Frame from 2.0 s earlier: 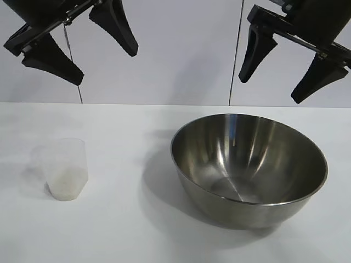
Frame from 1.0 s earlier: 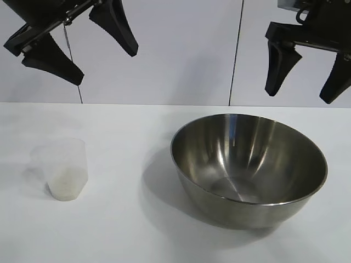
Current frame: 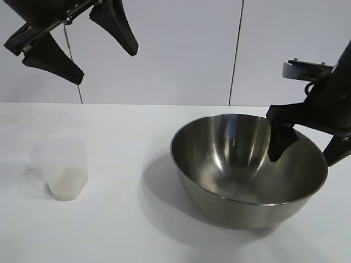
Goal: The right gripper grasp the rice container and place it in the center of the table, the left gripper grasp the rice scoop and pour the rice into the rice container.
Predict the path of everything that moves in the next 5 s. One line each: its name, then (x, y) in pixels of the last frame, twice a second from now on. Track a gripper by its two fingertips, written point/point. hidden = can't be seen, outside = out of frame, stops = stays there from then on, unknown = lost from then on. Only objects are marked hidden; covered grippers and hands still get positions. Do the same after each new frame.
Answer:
stainless steel bowl: (249, 170) (248, 170) (232, 167) (230, 151) (186, 157) (182, 168) stops
robot's left gripper: (94, 76)/(128, 56) (94, 76)/(128, 56) (94, 76)/(128, 57) (94, 77)/(128, 57) (94, 78)/(128, 58) (94, 78)/(128, 58) (94, 78)/(127, 60) (94, 79)/(126, 62) (94, 78)/(127, 61) (55, 11)/(87, 7) (9, 7)/(48, 10)
robot's right gripper: (284, 161)/(318, 164) (284, 182)/(306, 185) (282, 182)/(282, 182) (278, 167)/(279, 167) (239, 166)/(240, 166) (233, 175)/(234, 175) (216, 161)/(242, 166) (220, 114)/(252, 123) (227, 89)/(259, 101) stops

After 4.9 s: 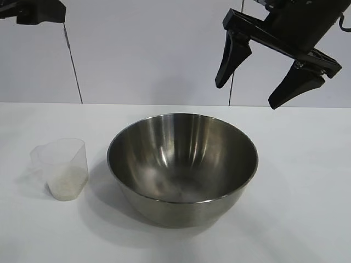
clear plastic rice scoop: (63, 168) (63, 168) (63, 168) (63, 168) (63, 168) (65, 167) (67, 167) (74, 164) (79, 160) (83, 156) (83, 148)
robot's left gripper: (13, 12)/(51, 15) outside outside outside outside/(9, 191) outside/(25, 192) (9, 163)/(39, 177) (22, 165)/(51, 177) (38, 153)/(66, 164) (47, 148)/(66, 154) (51, 147)/(64, 151)

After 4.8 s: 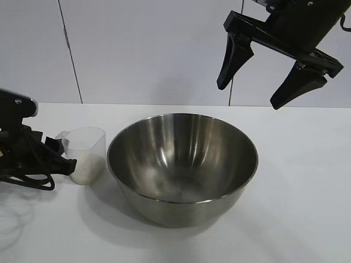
clear plastic rice scoop: (84, 155) (81, 139) (79, 119) (110, 102) (150, 89) (157, 98) (161, 100) (167, 101) (172, 110) (172, 112) (169, 110)
robot's left gripper: (49, 146)/(67, 152) (56, 148)/(60, 149) (63, 109)/(63, 110) (89, 66)/(89, 66) (138, 60)/(138, 61) (156, 71)/(157, 72) (166, 78)/(166, 79) (181, 68)/(181, 69) (193, 83)/(192, 83) (195, 89)/(194, 90) (197, 80)/(197, 81)
robot's right gripper: (229, 90)/(262, 102) (229, 90)/(262, 102) (229, 91)/(262, 102) (230, 91)/(262, 102) (234, 93)/(267, 103) (235, 93)/(268, 104) (235, 93)/(268, 104) (237, 95)/(270, 105) (239, 97)/(273, 107) (242, 99)/(277, 107) (244, 99)/(278, 107)

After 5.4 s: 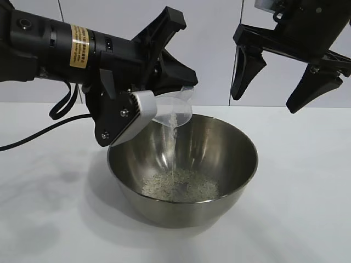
clear plastic rice scoop: (169, 106) (181, 114) (178, 114) (188, 97) (186, 56) (130, 36) (79, 64) (48, 99) (68, 144) (77, 152) (78, 155)
robot's left gripper: (198, 82)/(197, 82) (210, 90)/(210, 90) (208, 92)/(208, 92) (216, 70)/(215, 71) (199, 31)/(199, 31) outside (34, 37)/(35, 37) (26, 97)/(26, 97) (52, 136)/(52, 136) (60, 147)/(60, 148) (53, 146)/(63, 149)
robot's right gripper: (244, 99)/(278, 107) (244, 99)/(278, 107) (244, 100)/(279, 108) (245, 100)/(279, 108) (245, 100)/(279, 108) (244, 99)/(278, 107) (241, 96)/(275, 104) (239, 93)/(273, 102) stops

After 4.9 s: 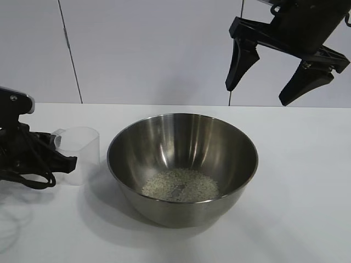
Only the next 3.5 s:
robot's left gripper: (55, 147)/(62, 149) (39, 156)/(61, 162) (22, 155)/(46, 162) outside/(34, 114) (24, 81)/(64, 75) (61, 81)/(99, 71) (70, 83)/(107, 70) (70, 82)/(108, 69)
robot's right gripper: (238, 91)/(271, 100) (238, 91)/(271, 100) (238, 91)/(271, 100) (238, 91)/(271, 100) (237, 91)/(271, 100) (231, 88)/(265, 99) stops

